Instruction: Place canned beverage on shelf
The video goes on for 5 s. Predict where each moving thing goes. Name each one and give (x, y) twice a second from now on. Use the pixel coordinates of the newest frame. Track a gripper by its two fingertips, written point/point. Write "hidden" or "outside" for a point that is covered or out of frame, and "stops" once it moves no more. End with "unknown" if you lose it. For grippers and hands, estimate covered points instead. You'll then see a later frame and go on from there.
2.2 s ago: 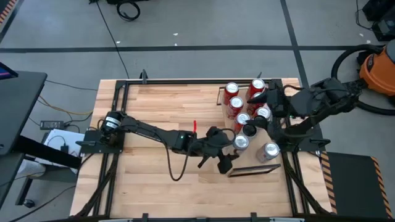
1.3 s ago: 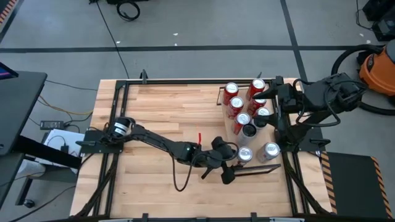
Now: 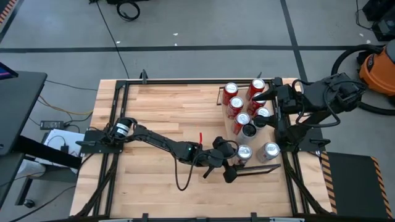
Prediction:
robot's left gripper: (238, 150)/(245, 164) (239, 150)/(245, 164) (238, 149)/(244, 163) (239, 149)/(246, 167) (236, 149)/(242, 167) (225, 144)/(233, 162) (222, 136)/(230, 155) (216, 124)/(226, 143) (212, 116)/(223, 135) stops
robot's right gripper: (252, 119)/(252, 100) (253, 122)/(252, 103) (253, 122)/(252, 103) (253, 123)/(252, 104) (258, 127)/(256, 109) (266, 133)/(264, 116) (261, 134)/(257, 116) (258, 131)/(255, 114) (258, 133)/(256, 116) (258, 135)/(255, 119) (258, 134)/(255, 120)

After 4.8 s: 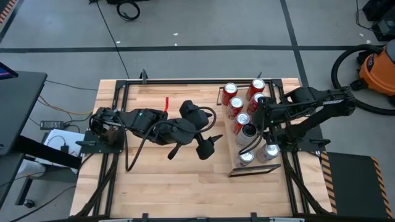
silver can with black top: (257, 126) (257, 127) (260, 129) (262, 131) stops
robot's right gripper: (258, 135)/(255, 119) (261, 134)/(258, 121) (264, 136)/(258, 123) (268, 139)/(259, 127) (268, 139)/(259, 127) (268, 140)/(259, 127) (268, 140)/(258, 124) (267, 137)/(259, 118) (261, 133)/(262, 116) (265, 130)/(266, 113) (266, 135)/(267, 118)

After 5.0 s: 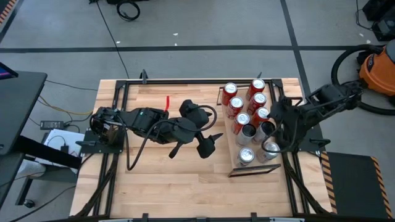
robot's right gripper: (266, 135)/(267, 118) (264, 137)/(265, 120) (264, 135)/(265, 122) (267, 136)/(265, 123) (269, 137)/(265, 124) (264, 136)/(260, 123) (270, 132)/(267, 119) (276, 131)/(271, 119) (281, 127)/(278, 117) (279, 129)/(276, 119) (277, 128)/(275, 118)

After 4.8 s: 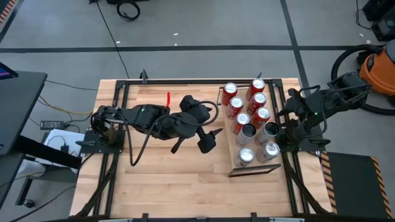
robot's right gripper: (278, 127)/(276, 117) (275, 131)/(273, 118) (271, 137)/(268, 121) (269, 138)/(267, 122) (269, 137)/(266, 124) (265, 137)/(262, 124) (265, 139)/(261, 124) (264, 140)/(260, 123) (262, 139)/(258, 121) (260, 128)/(259, 111) (269, 109)/(268, 94)

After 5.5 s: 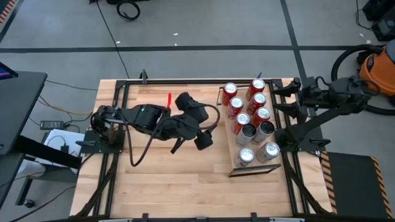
robot's left gripper: (207, 105)/(217, 124) (197, 110)/(208, 128) (186, 108)/(197, 124) (176, 110)/(187, 121) (168, 112)/(177, 119) (156, 111)/(165, 114) (153, 115)/(160, 116) (150, 119)/(157, 119) (149, 124)/(156, 123) stops
robot's right gripper: (272, 106)/(271, 93) (281, 98)/(280, 87) (281, 101)/(279, 92) (288, 99)/(282, 91) (285, 101)/(280, 93) (285, 100)/(280, 92) (285, 100)/(280, 92) (284, 103)/(279, 95) (280, 105)/(275, 97) (276, 106)/(271, 98) (279, 104)/(272, 95)

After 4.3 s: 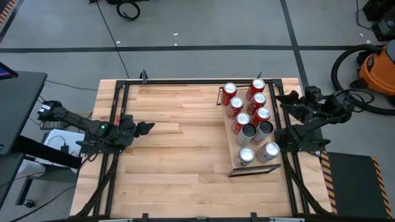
robot's left gripper: (147, 126)/(155, 124) (146, 126)/(154, 124) (147, 128)/(154, 126) (147, 130)/(155, 129) (147, 130)/(155, 131) (147, 132)/(155, 135) (148, 134)/(155, 141) stops
robot's right gripper: (279, 105)/(275, 98) (274, 107)/(268, 98) (294, 105)/(282, 95) (319, 121)/(300, 109) (338, 144)/(315, 143) (342, 163)/(326, 169) stops

